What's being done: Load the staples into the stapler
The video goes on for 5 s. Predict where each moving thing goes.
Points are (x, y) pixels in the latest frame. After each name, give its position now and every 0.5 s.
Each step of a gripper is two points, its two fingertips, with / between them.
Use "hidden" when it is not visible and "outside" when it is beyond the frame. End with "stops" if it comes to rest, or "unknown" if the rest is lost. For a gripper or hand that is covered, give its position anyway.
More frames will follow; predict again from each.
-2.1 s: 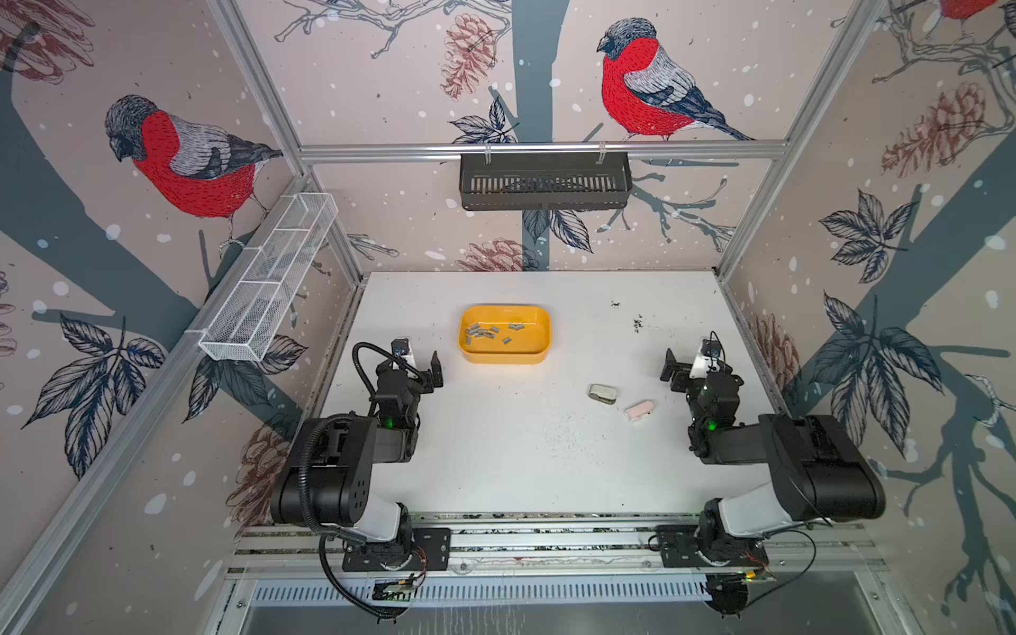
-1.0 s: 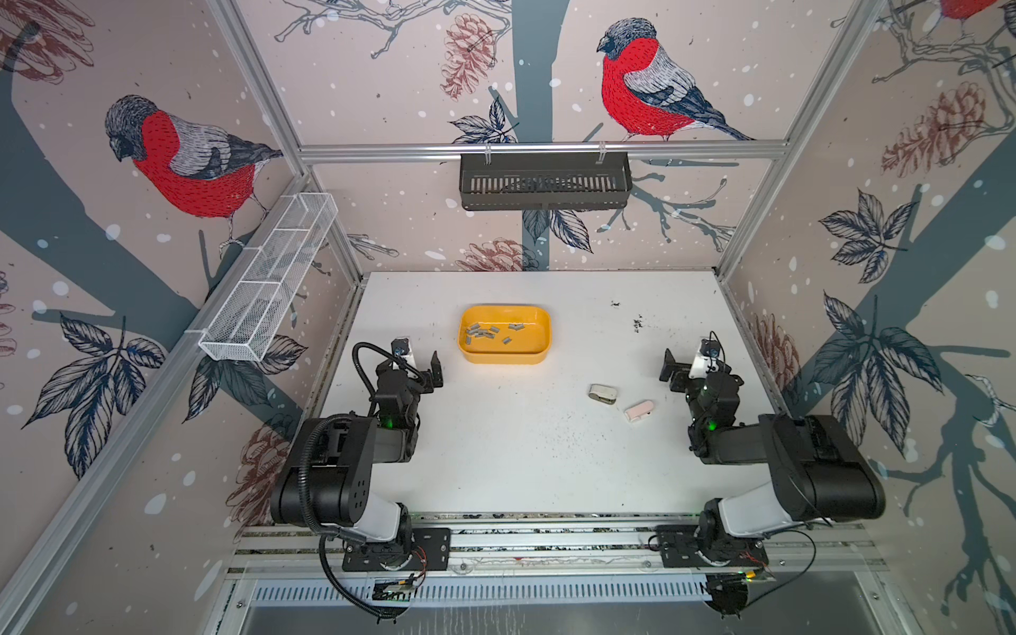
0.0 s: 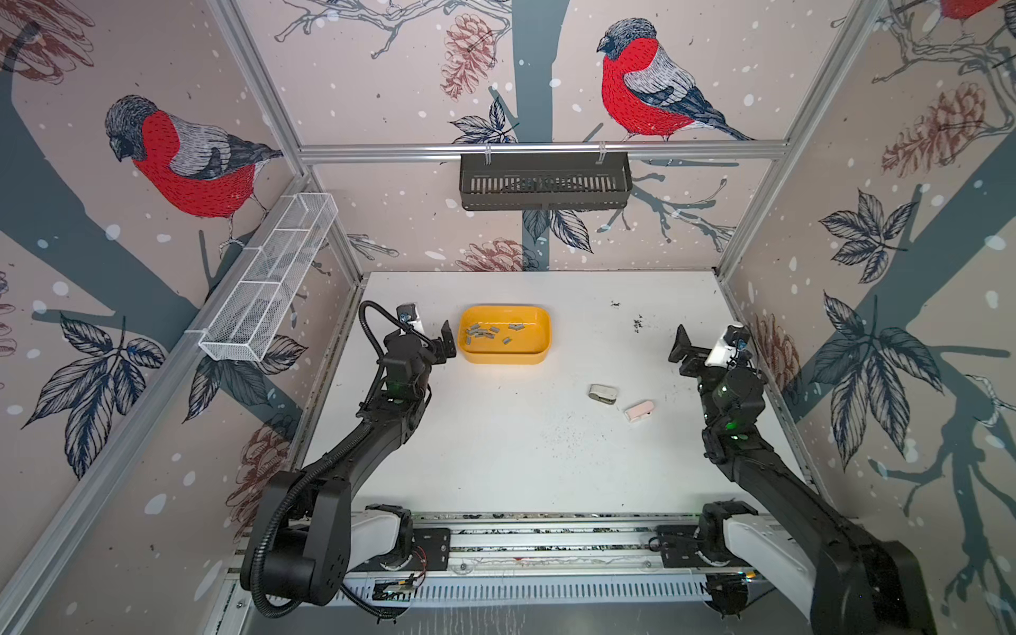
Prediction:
yellow tray of staples: (505, 333) (505, 333) (505, 333) (507, 337) (511, 343) (511, 344) (511, 346) (517, 349) (522, 351) stops
left gripper: (406, 321)/(448, 319) (485, 336)/(513, 347) (509, 341)/(532, 357) (521, 341)/(541, 354) (531, 343)/(546, 357) (541, 344)/(554, 358) (551, 344)/(562, 359) (563, 357)/(572, 370) (559, 378)/(566, 391) (546, 385)/(548, 398) (542, 374)/(542, 387)
right gripper: (681, 324)/(727, 329) (650, 342)/(688, 349) (642, 356)/(677, 364) (641, 357)/(676, 365) (643, 356)/(678, 364) (644, 357)/(679, 365) (644, 358)/(679, 366) (645, 360)/(679, 368) (644, 361)/(679, 369) stops

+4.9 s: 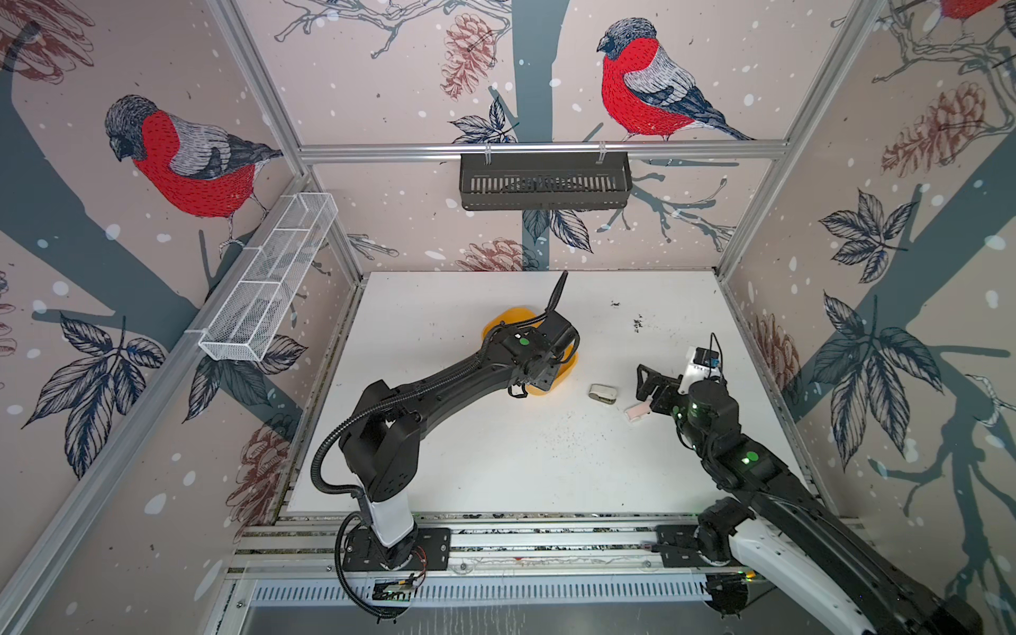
yellow tray of staples: (529, 351) (530, 351) (530, 351) (529, 351) (542, 349) (550, 348) stops
left gripper: (546, 375)/(544, 387) (527, 373)/(532, 384) (514, 371)/(523, 382) (513, 370)/(522, 381) (520, 357)/(528, 365) (528, 347)/(536, 353) (523, 339)/(537, 344) (529, 355)/(548, 354) (547, 389)/(570, 378) (574, 397)/(592, 383) (599, 405)/(611, 387)
right gripper: (638, 365)/(673, 373) (636, 368)/(670, 376) (634, 370)/(668, 377) (632, 368)/(667, 376) (632, 367)/(667, 375) (633, 367)/(667, 375) (637, 365)/(671, 373) (643, 365)/(680, 373) (651, 368)/(693, 376) (654, 381)/(696, 383) (655, 392)/(697, 389)

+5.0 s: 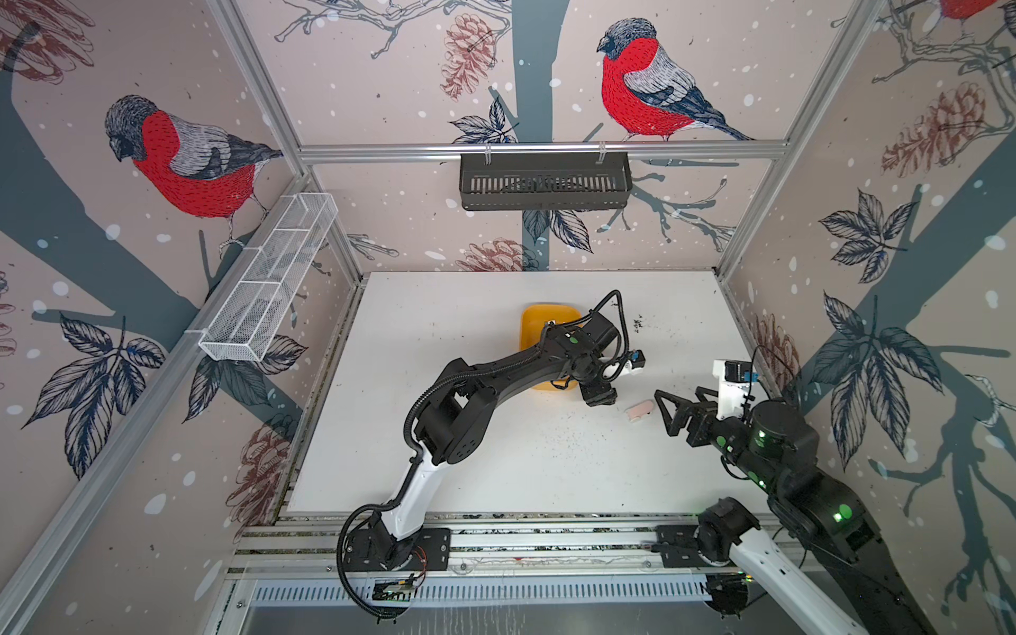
beige stapler: hidden (603, 394) (603, 394) hidden hidden (575, 376) stops
left gripper: (599, 405)/(611, 387) (600, 402)/(609, 386) (601, 401)/(607, 387) (603, 398)/(611, 385) (596, 392)/(603, 380) (573, 379)/(579, 370) stops
right gripper: (654, 392)/(697, 389) (658, 387)/(700, 384) (659, 387)/(700, 384) (660, 385)/(702, 382) (646, 380)/(684, 379) (610, 368)/(635, 375) (601, 368)/(625, 376) (592, 367)/(614, 377) (586, 368)/(606, 379) stops

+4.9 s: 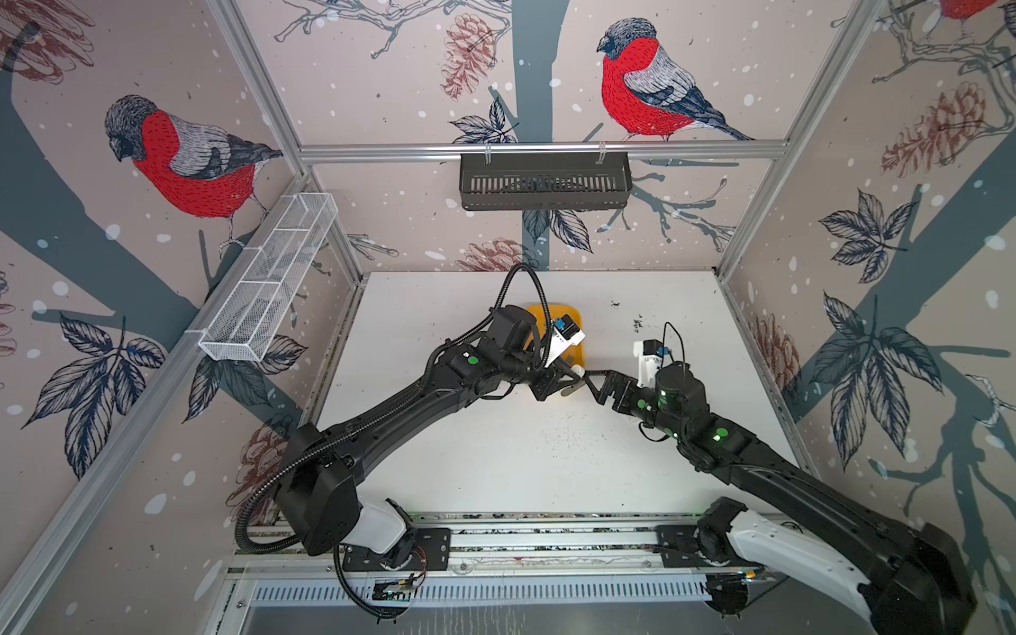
right gripper: (583, 373)/(602, 383) (589, 380)/(604, 388) (593, 383)/(606, 390) (597, 374)/(613, 382) (596, 367)/(615, 375) (591, 368)/(610, 376) (595, 370)/(614, 378) (591, 375)/(608, 383) (586, 378)/(605, 386) (576, 391)/(595, 392) (574, 401)/(590, 384)

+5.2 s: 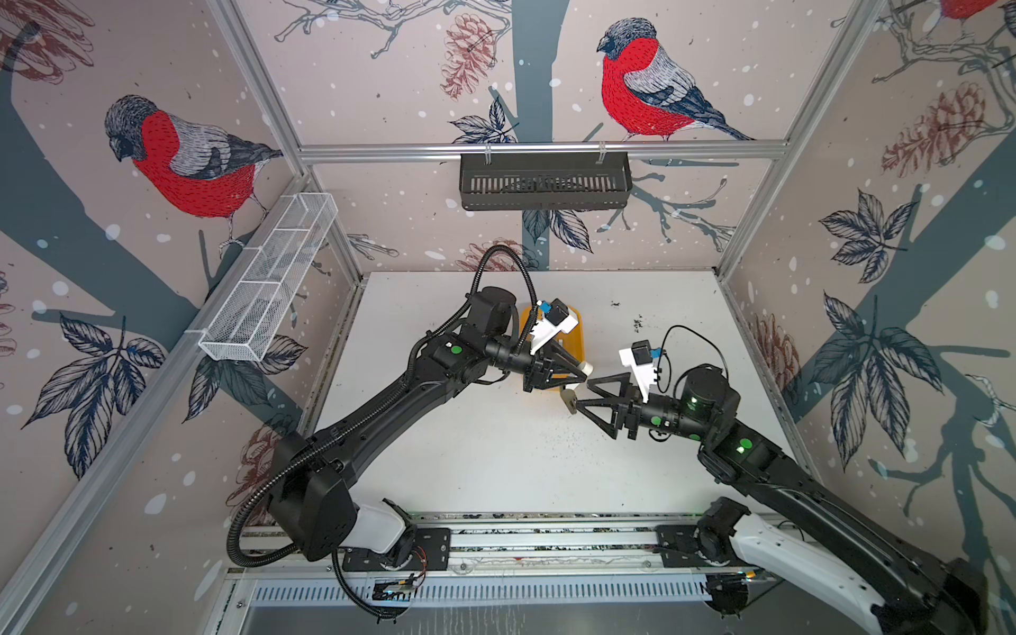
beige stapler: (571, 389) (571, 396) (573, 401) (583, 417) hidden hidden hidden (591, 446) stops
left gripper: (581, 381)/(586, 375) (581, 386)/(586, 380) (580, 384)/(581, 373) (572, 370)/(554, 335) (560, 364)/(538, 327) (561, 363)/(540, 326) (565, 364)/(544, 328) (582, 378)/(563, 342) (609, 397)/(594, 370) (624, 414)/(641, 394) (631, 419)/(648, 398)
right gripper: (573, 405)/(587, 381) (565, 402)/(576, 393) (565, 404)/(572, 398) (575, 421)/(583, 416) (585, 444)/(593, 439) (585, 452)/(596, 447) (589, 444)/(604, 441) (623, 406)/(642, 413) (656, 396)/(684, 402) (673, 416)/(713, 414) (674, 415)/(714, 414)

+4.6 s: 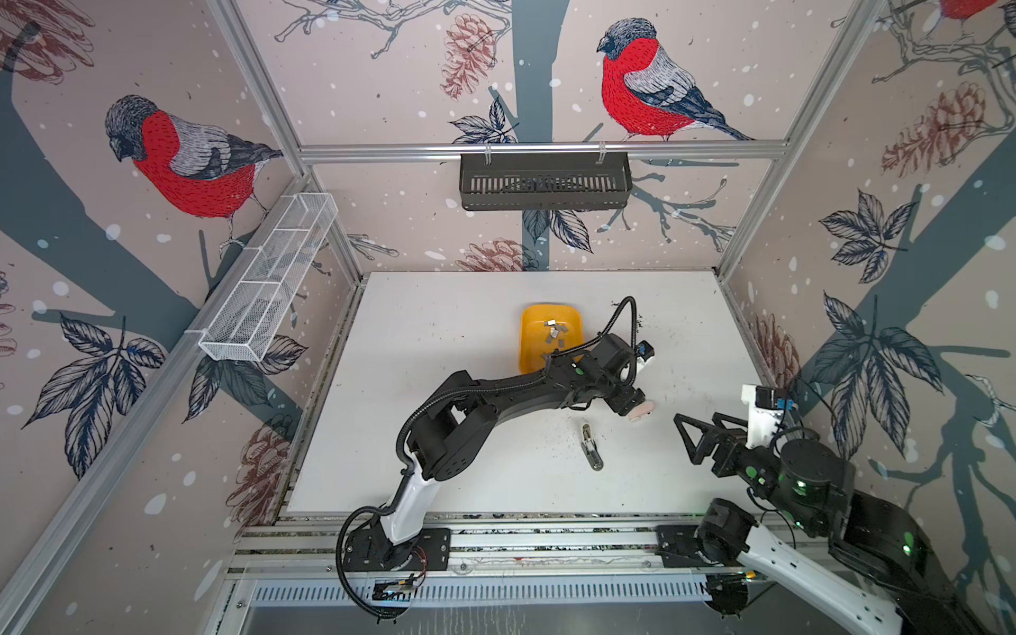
pink stapler: (640, 410) hidden hidden hidden (602, 371) (595, 375) (584, 381) (584, 385) stops
left gripper: (625, 416)/(645, 394) (632, 420)/(648, 398) (638, 424)/(652, 403) (638, 421)/(651, 405) (617, 392)/(628, 381) (596, 379)/(604, 371) (586, 385)/(592, 378) (587, 387)/(594, 381) stops
right gripper: (675, 416)/(714, 414) (674, 415)/(714, 414) (673, 414)/(713, 413) (675, 414)/(714, 414) (658, 403)/(697, 404) (632, 387)/(666, 392) (610, 377)/(637, 385) (604, 382)/(628, 389) (598, 388)/(618, 394) (597, 395)/(616, 400) (602, 389)/(623, 395)

